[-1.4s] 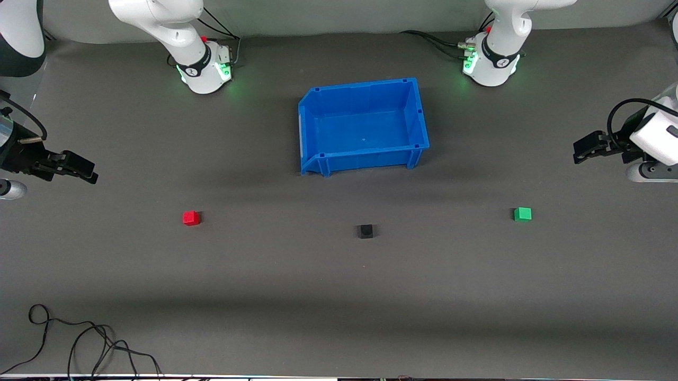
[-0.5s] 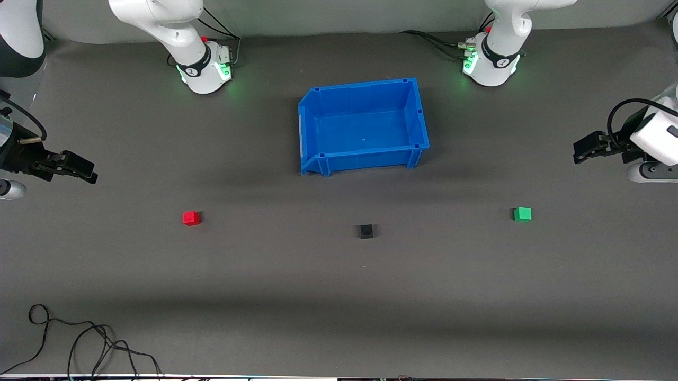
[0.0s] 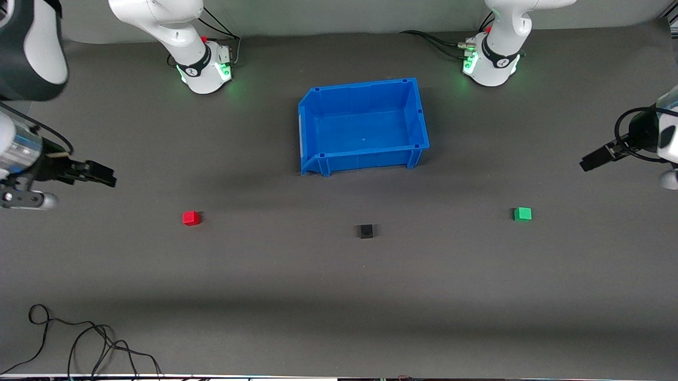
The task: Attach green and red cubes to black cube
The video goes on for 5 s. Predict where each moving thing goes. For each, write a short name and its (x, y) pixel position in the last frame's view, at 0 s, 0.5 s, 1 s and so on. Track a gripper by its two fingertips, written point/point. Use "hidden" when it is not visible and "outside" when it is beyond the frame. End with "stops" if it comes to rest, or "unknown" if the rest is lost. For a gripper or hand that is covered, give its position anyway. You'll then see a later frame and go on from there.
red cube: (191, 218) (191, 218) (191, 218) (191, 218) (191, 218) (191, 218) (189, 219) (200, 221) (217, 224) (234, 226) (268, 231)
green cube: (522, 214) (522, 214) (522, 214) (522, 214) (522, 214) (522, 214) (522, 214) (515, 218) (503, 226) (491, 233) (429, 232)
robot's left gripper: (584, 166)/(622, 150) (593, 186)/(606, 151) (597, 203)/(596, 168) (552, 217)/(549, 186) (537, 226)/(533, 198) (530, 225)/(526, 198) (527, 223)/(524, 203) (527, 221)/(526, 210) (542, 230)/(539, 219) (495, 239)/(492, 227) (428, 239)/(425, 228)
robot's right gripper: (75, 181)/(113, 183) (117, 202)/(149, 204) (157, 220)/(186, 220) (174, 229)/(200, 229) (179, 226)/(202, 226) (185, 227)/(196, 227) (182, 227)/(193, 227) (181, 225)/(190, 228) (197, 223)/(203, 231) (229, 225)/(231, 237) (265, 228)/(265, 240)

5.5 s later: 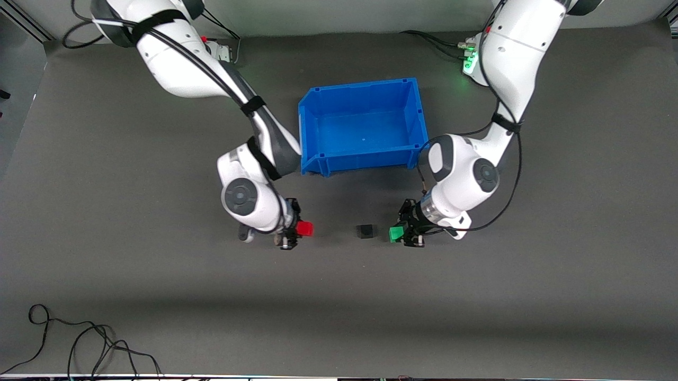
red cube: (304, 229) (323, 230) (334, 233) (337, 242) (339, 242) (342, 240) stops
green cube: (397, 233) (393, 232) (387, 231) (381, 231) (378, 232) (373, 234) (370, 235) stops
robot's left gripper: (397, 240)/(395, 229) (393, 238)/(392, 227) (387, 237)/(385, 227) (381, 237)/(379, 226) (379, 238)/(377, 228) (375, 240)/(373, 230) (369, 240)/(367, 230) (368, 240)/(365, 229) (367, 239)/(365, 229) (368, 241)/(365, 228) (387, 256)/(381, 229)
robot's right gripper: (301, 224)/(299, 236) (319, 224)/(317, 236) (329, 226)/(327, 238) (334, 237)/(331, 249) (336, 237)/(333, 248) (338, 234)/(335, 246) (338, 233)/(335, 244) (337, 234)/(334, 245) (337, 235)/(333, 246) (337, 230)/(330, 256) (330, 241)/(323, 270)

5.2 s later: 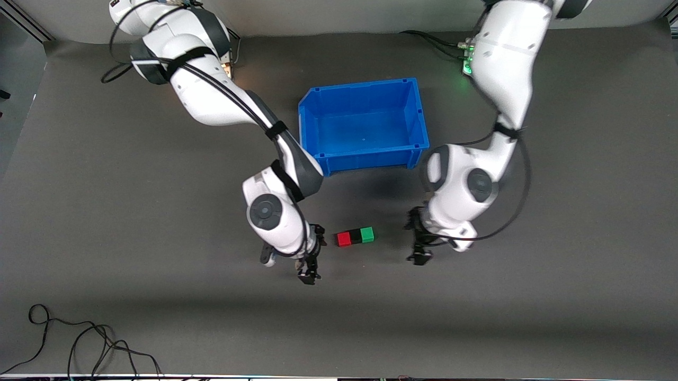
robot's left gripper: (409, 259)/(406, 230) (487, 233)/(500, 204) (553, 198)/(582, 185) (584, 173)/(625, 171) (578, 164)/(622, 164) (571, 165)/(616, 166) (572, 162)/(616, 163) stops
robot's right gripper: (323, 246)/(317, 276) (280, 229)/(285, 262) (197, 191)/(217, 222) (121, 169)/(155, 188) (64, 160)/(103, 170) (62, 165)/(101, 174) (63, 166)/(102, 174) (56, 170)/(93, 178) (53, 165)/(92, 170) stops

